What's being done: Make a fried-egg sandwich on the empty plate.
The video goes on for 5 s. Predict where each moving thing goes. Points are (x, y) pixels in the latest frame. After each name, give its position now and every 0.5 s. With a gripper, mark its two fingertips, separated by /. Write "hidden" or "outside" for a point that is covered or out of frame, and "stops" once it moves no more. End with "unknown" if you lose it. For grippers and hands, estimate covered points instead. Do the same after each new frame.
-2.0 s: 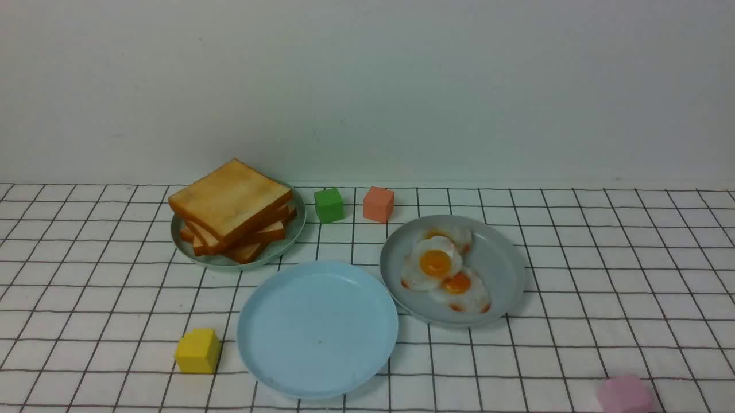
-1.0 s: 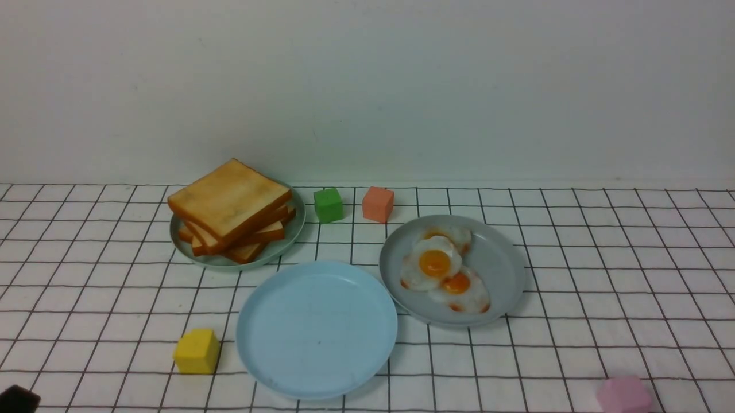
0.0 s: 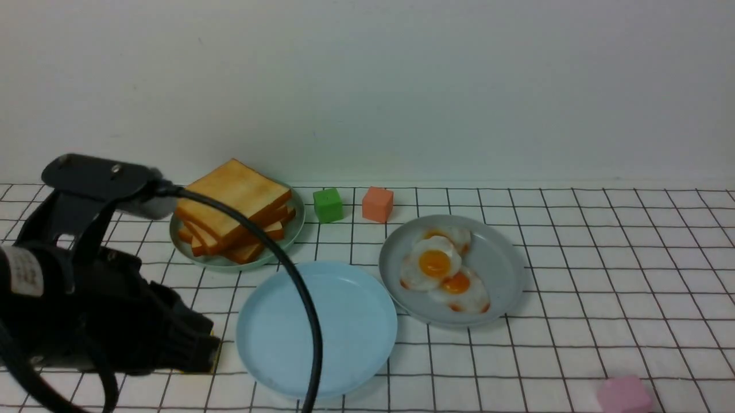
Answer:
toast slice: (231, 200) (231, 200) (231, 200) (231, 200) (231, 201) (254, 236) (284, 279) (311, 317) (320, 330) stops
robot's left gripper: (198, 336)/(201, 337) (209, 282)/(209, 282) (249, 198)/(252, 198) (246, 189)/(279, 206) (250, 202)/(272, 217) (241, 178)/(250, 184) (315, 260)/(323, 268) (346, 312)/(355, 320) (332, 295)/(362, 320) (228, 236)/(228, 236) (141, 349)/(141, 349)
robot's right gripper: outside outside outside outside outside outside outside outside (714, 384)/(718, 380) (544, 289)/(560, 288) (453, 241)/(477, 244)

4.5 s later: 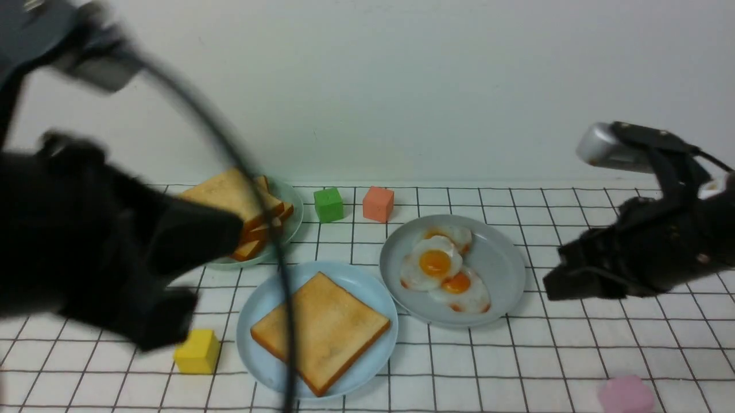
fried egg: (431, 264) (430, 264) (430, 265) (429, 265) (426, 266) (419, 256) (381, 229) (316, 292) (323, 319) stops
robot's left gripper: (228, 236)/(228, 236) (141, 349)/(141, 349) (141, 348)/(141, 348) (147, 350)/(147, 350) (148, 350)/(148, 350) (148, 351)/(148, 351) (116, 340)/(116, 341) (99, 335)/(100, 335) (97, 337)/(99, 338) (180, 307)/(180, 307) (213, 214)/(213, 214)
robot's right gripper: (544, 289)/(560, 288) (453, 241)/(477, 244) (429, 237)/(450, 236) (427, 241)/(448, 238) (428, 245)/(447, 243) (435, 236)/(441, 235) (387, 182)/(392, 184) (326, 260)/(332, 261) (343, 286)/(373, 291) (493, 190)/(501, 187) (617, 280)/(618, 280)

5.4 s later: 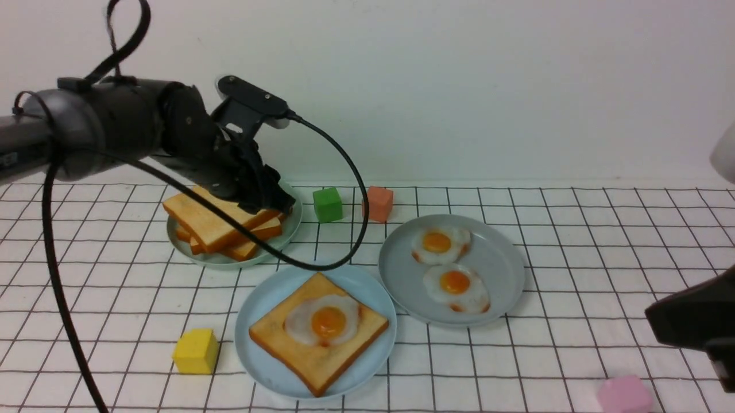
toast slice: (224, 209) (224, 209) (221, 211) (208, 204) (308, 298) (310, 315) (314, 319) stops
robot's left gripper: (254, 189)/(276, 201) (247, 195)/(275, 213) (252, 207)/(272, 223) (247, 183)/(251, 186) (354, 289)/(358, 292) (359, 307)/(366, 313) (346, 283)/(379, 304) (187, 215)/(187, 215) (119, 401)/(119, 401) outside outside
robot's right gripper: (656, 322)/(658, 320) (657, 326)/(659, 325) (649, 331)/(653, 329) (647, 335)/(651, 333) (694, 328)/(698, 325) (710, 332)/(715, 329) (721, 350)/(727, 346) outside outside outside outside

